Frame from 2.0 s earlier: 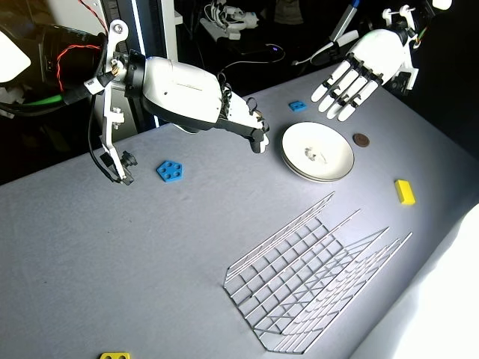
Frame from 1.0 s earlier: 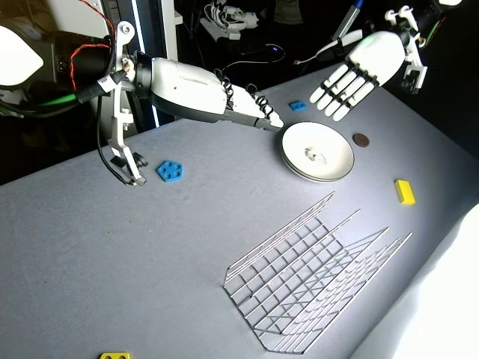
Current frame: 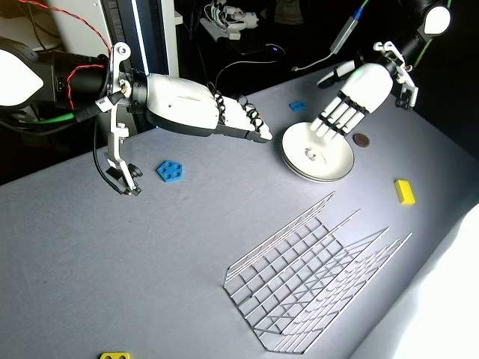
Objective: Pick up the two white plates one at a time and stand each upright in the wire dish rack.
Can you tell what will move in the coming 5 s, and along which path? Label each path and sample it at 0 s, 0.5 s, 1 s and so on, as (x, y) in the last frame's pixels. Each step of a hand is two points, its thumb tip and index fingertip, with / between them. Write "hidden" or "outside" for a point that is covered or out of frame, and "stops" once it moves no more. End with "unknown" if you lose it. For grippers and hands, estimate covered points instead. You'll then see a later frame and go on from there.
white plate with dark rim: (318, 150) (318, 150) (318, 150) (316, 150) (310, 153) (302, 156) stops
left robot hand: (201, 127)/(263, 129) (203, 124)/(266, 128) (210, 129)/(280, 133) (220, 124)/(291, 125) (228, 129)/(307, 120) (232, 157)/(310, 131) (248, 165)/(315, 134) (259, 170)/(319, 140) (269, 177)/(322, 149) (282, 174)/(307, 158) (279, 168)/(302, 153)
right robot hand: (318, 85)/(312, 129) (324, 91)/(321, 135) (325, 94)/(322, 139) (321, 95)/(317, 139) (310, 102)/(304, 143) (302, 108)/(295, 148) (302, 108)/(295, 148) (302, 108)/(295, 148) (302, 108)/(295, 148) (302, 107)/(296, 148) (304, 103)/(305, 144)

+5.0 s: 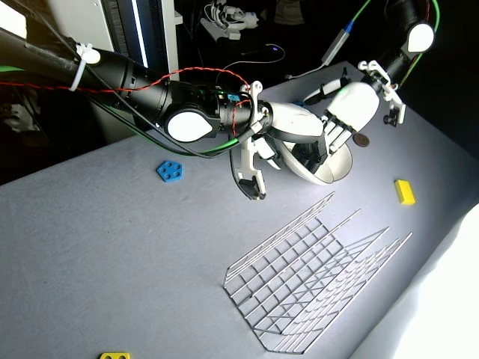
white plate with dark rim: (303, 154) (315, 151) (328, 148) (341, 139) (350, 137) (343, 168) (337, 199) (330, 223) (327, 237) (325, 251) (320, 264)
left robot hand: (279, 168)/(302, 153) (294, 156)/(318, 144) (309, 144)/(334, 135) (323, 125)/(351, 126) (333, 116)/(365, 124) (325, 147)/(366, 152) (317, 178)/(366, 180) (310, 200)/(360, 204) (307, 210)/(358, 223) (312, 220)/(355, 243) (317, 232)/(350, 258)
right robot hand: (304, 103)/(305, 144) (319, 82)/(332, 124) (334, 61)/(359, 103) (341, 56)/(365, 99) (347, 52)/(370, 97) stops

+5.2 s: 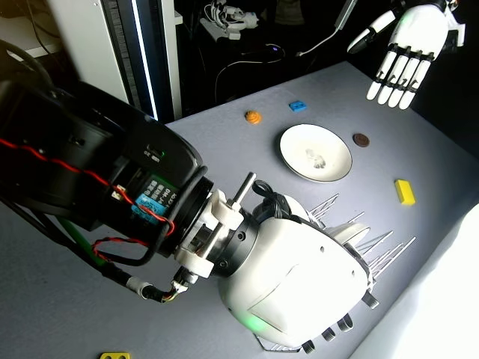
white plate with dark rim: (318, 268) (316, 271) (314, 274) (312, 277) stops
white plate with dark rim: (317, 153) (317, 153) (317, 153) (317, 153) (317, 153) (317, 153) (318, 153) (323, 153) (328, 152) stops
left robot hand: (318, 238)/(348, 262) (318, 241)/(349, 266) (318, 244)/(349, 269) (318, 247)/(350, 273) (321, 231)/(368, 261) (308, 210)/(391, 216) (297, 165)/(405, 163) (283, 162)/(378, 147) (269, 159)/(351, 131) (272, 159)/(351, 133) (282, 162)/(359, 139)
right robot hand: (348, 52)/(369, 99) (335, 64)/(352, 112) (323, 77)/(335, 125) (310, 90)/(318, 138) (312, 97)/(320, 144) (314, 100)/(324, 147) (313, 100)/(324, 147) (311, 101)/(324, 147) stops

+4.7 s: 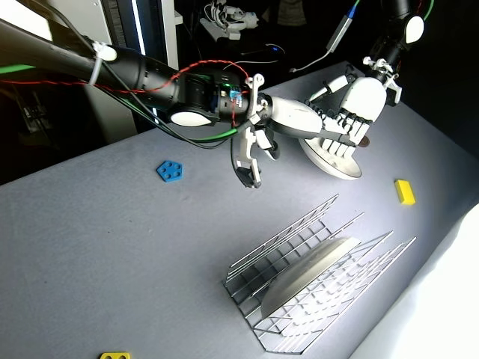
white plate with dark rim: (329, 152) (329, 152) (329, 152) (330, 152) (331, 152) (335, 151) (338, 153) (345, 159) (356, 167) (357, 168) (361, 167)
left robot hand: (275, 159)/(354, 136) (287, 165)/(363, 141) (293, 166)/(364, 142) (301, 164)/(341, 151) (304, 166)/(333, 153) (306, 164)/(334, 151) (312, 162)/(336, 152) (327, 162)/(351, 154) (338, 162)/(363, 159) (343, 154)/(369, 156) (349, 149)/(377, 154)
right robot hand: (308, 102)/(324, 147) (310, 101)/(324, 147) (310, 101)/(324, 147) (311, 101)/(325, 147) (311, 102)/(326, 147) (314, 103)/(334, 146) (326, 99)/(349, 148) (339, 91)/(367, 138) (346, 84)/(376, 131) (348, 82)/(381, 128) (351, 81)/(385, 126)

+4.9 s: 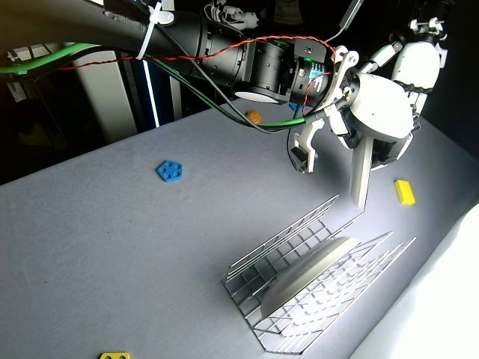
white plate with dark rim: (309, 278) (309, 278) (309, 278) (309, 278) (309, 278) (315, 281) (324, 285) (329, 288) (330, 290) stops
white plate with dark rim: (362, 166) (361, 172) (360, 179) (357, 186) (344, 199) (337, 206) (333, 209) (333, 212) (335, 214) (337, 217) (333, 224)
wire dish rack: (314, 277) (314, 277) (314, 277) (314, 277) (314, 277) (319, 280) (326, 283) (330, 286) stops
left robot hand: (349, 148)/(376, 152) (349, 154)/(377, 162) (348, 161)/(378, 172) (346, 168)/(376, 182) (336, 179)/(364, 196) (329, 187)/(356, 203) (326, 191)/(352, 206) (325, 194)/(352, 210) (327, 197)/(355, 214) (329, 200)/(359, 219) (325, 206)/(356, 225)

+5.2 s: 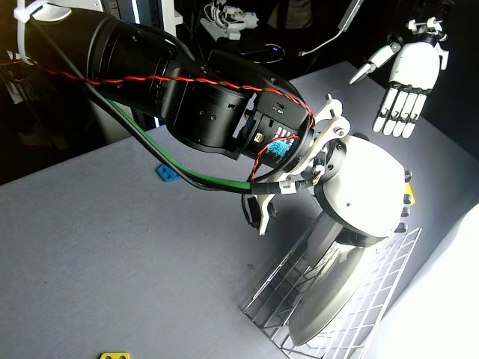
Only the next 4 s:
white plate with dark rim: (332, 292) (331, 295) (332, 297) (328, 303) stops
left robot hand: (324, 207)/(355, 226) (324, 210)/(356, 227) (326, 213)/(365, 231) (328, 214)/(390, 233) (331, 215)/(418, 228) (327, 215)/(428, 227) (318, 213)/(427, 228) (309, 203)/(423, 221) (284, 191)/(405, 203)
right robot hand: (350, 83)/(376, 131) (349, 83)/(375, 131) (348, 83)/(374, 131) (347, 83)/(372, 131) (347, 82)/(372, 131) (344, 80)/(367, 129) (339, 77)/(361, 126) (331, 74)/(351, 122) (322, 69)/(335, 118)

